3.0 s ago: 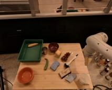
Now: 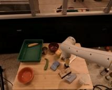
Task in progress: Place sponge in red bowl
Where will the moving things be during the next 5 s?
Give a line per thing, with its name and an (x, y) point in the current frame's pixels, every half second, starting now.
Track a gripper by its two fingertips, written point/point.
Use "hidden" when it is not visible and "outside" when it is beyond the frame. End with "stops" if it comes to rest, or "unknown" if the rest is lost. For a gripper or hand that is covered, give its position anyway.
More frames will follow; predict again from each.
blue sponge: (55, 66) (55, 66) (55, 66) (55, 66) (55, 66) (55, 66) (55, 66) (54, 66) (52, 66) (50, 66) (48, 65)
robot's right gripper: (67, 65)/(63, 54) (64, 67)/(60, 56) (62, 68)/(58, 57) (62, 69)/(57, 59) (61, 69)/(55, 59) (61, 68)/(53, 60) (60, 69)/(52, 62) (58, 69)/(52, 64) (55, 66)/(54, 65) (55, 65)/(54, 64) (54, 64)/(53, 64)

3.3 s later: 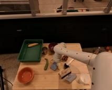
blue sponge: (55, 66) (53, 66) (50, 66) (48, 65) (46, 65) (44, 65) (42, 65) (40, 65) (39, 65) (37, 66) (36, 68)
robot's right gripper: (59, 69)/(51, 63) (56, 67)/(53, 65) (55, 65)/(54, 65) (54, 64)/(54, 64) (52, 63)/(51, 63) (49, 63)/(48, 62) (45, 63)/(44, 63) (41, 64)/(41, 63) (37, 65)/(37, 64) (35, 66)/(34, 66) (34, 68)/(33, 68)

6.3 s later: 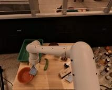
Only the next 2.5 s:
blue sponge: (33, 71) (32, 71) (28, 72) (25, 74) (25, 74) (26, 75)
robot's right gripper: (35, 71)/(31, 70) (33, 71)/(31, 71) (28, 72)/(27, 72) (28, 74)/(21, 74) (30, 74)/(17, 74) (31, 73)/(17, 74)

